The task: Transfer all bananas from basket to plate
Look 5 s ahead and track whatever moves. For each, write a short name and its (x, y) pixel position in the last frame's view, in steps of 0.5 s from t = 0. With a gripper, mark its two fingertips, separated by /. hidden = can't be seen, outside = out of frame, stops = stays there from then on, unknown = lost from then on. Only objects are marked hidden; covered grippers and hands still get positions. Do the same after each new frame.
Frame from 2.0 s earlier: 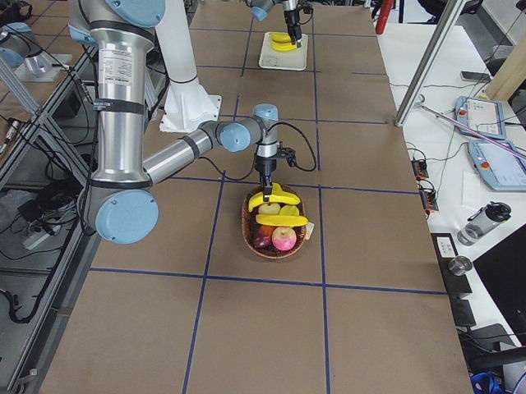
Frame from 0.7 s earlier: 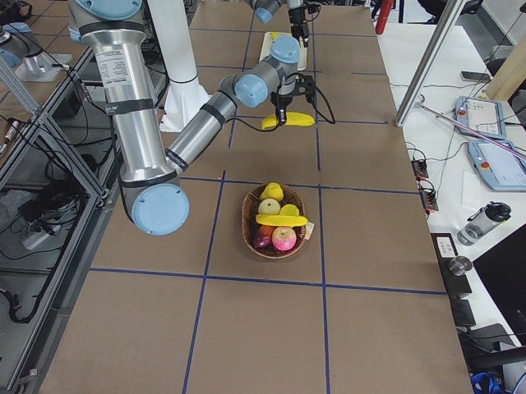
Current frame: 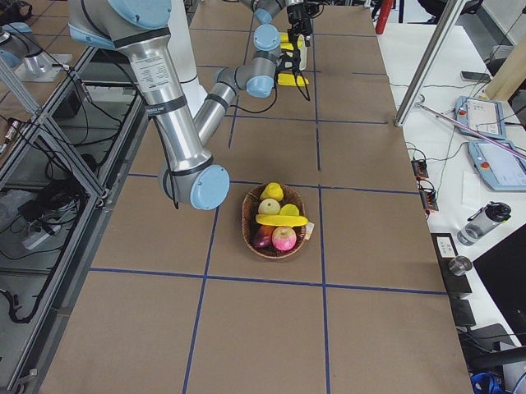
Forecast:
curved yellow banana: (291, 80) (283, 76) (279, 74) (278, 73) (277, 72) (280, 71) (283, 69) (287, 67) (286, 55) (286, 48) (284, 50)
robot's left gripper: (296, 54)/(306, 49) (284, 62)/(294, 56) (278, 71)/(288, 66) (274, 75)/(283, 71) (272, 77)/(280, 74) (274, 78)/(277, 76) (276, 77)/(279, 76) (290, 71)/(293, 71) (293, 58)/(294, 59) (289, 52)/(290, 55) (287, 51)/(289, 54)
robot's right gripper: (276, 76)/(275, 84) (267, 71)/(266, 79) (263, 69)/(263, 77) (262, 69)/(262, 77) (262, 68)/(262, 76) (262, 67)/(262, 76) (263, 59)/(262, 80) (268, 61)/(267, 82) (272, 68)/(270, 89) (275, 71)/(272, 92) (276, 74)/(273, 95)

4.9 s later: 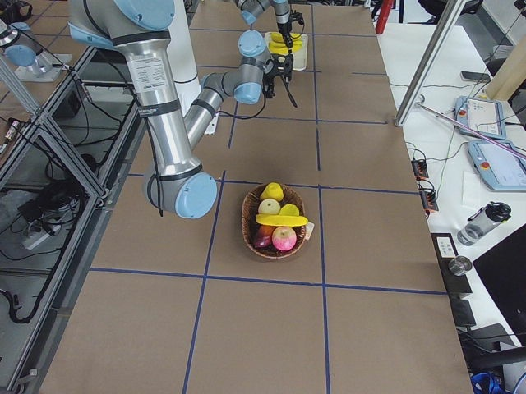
straighter yellow banana: (282, 220) (282, 220) (282, 220) (282, 220) (282, 220) (282, 220) (282, 220) (282, 219) (287, 200) (298, 159) (310, 117)
robot's left gripper: (287, 51)/(289, 54) (287, 48)/(290, 54) (288, 46)/(292, 53) (290, 46)/(294, 52) (290, 46)/(294, 53) (291, 47)/(295, 53) (291, 47)/(295, 53) (291, 47)/(295, 53) (291, 47)/(295, 53) (293, 51)/(298, 56) (294, 61)/(302, 61)
robot's right gripper: (275, 73)/(273, 94) (282, 81)/(278, 102) (280, 113)/(279, 133) (271, 158)/(272, 179) (263, 197)/(261, 220) (263, 208)/(261, 231) (268, 210)/(266, 232) (269, 213)/(268, 229) (274, 204)/(273, 215) (291, 159)/(291, 170) (297, 112)/(297, 122)

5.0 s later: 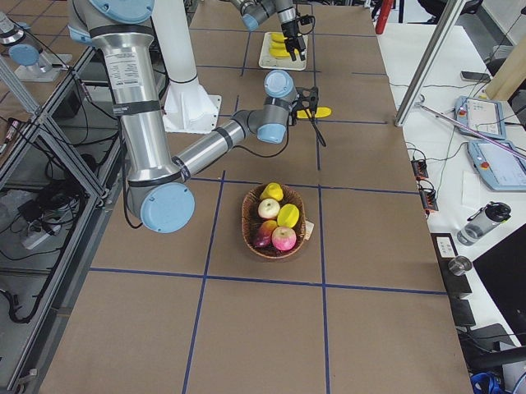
straighter yellow banana: (311, 112) (295, 88) (288, 80) (284, 76) (284, 76) (284, 75) (287, 73) (290, 62) (293, 52) (291, 53) (288, 56)
robot's left gripper: (294, 62)/(302, 62) (289, 68)/(298, 65) (286, 71)/(294, 68) (281, 76)/(289, 74) (283, 79)/(287, 78) (284, 79)/(287, 78) (290, 76)/(293, 76) (296, 63)/(298, 65) (295, 51)/(297, 54) (293, 52)/(295, 54) (289, 57)/(291, 60)
robot's right gripper: (296, 109)/(296, 119) (281, 84)/(281, 93) (271, 76)/(271, 84) (270, 73)/(269, 81) (269, 73)/(269, 81) (268, 66)/(267, 81) (267, 61)/(267, 81) (269, 61)/(268, 81) (271, 62)/(270, 83) stops

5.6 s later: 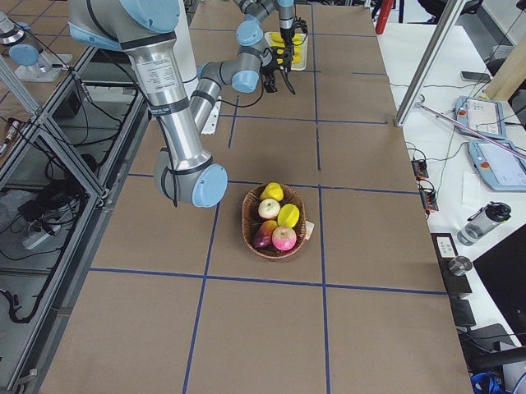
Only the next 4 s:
robot's left gripper: (287, 54)/(290, 62) (294, 37)/(296, 44) (302, 9)/(301, 18) outside/(292, 1) outside/(288, 2) outside/(289, 0) stops
robot's right gripper: (277, 70)/(275, 90) (291, 87)/(292, 106) (299, 125)/(305, 143) (297, 182)/(306, 207) (290, 221)/(298, 249) (287, 240)/(290, 269) (285, 245)/(288, 275) (284, 249)/(286, 279) (279, 259)/(278, 290)

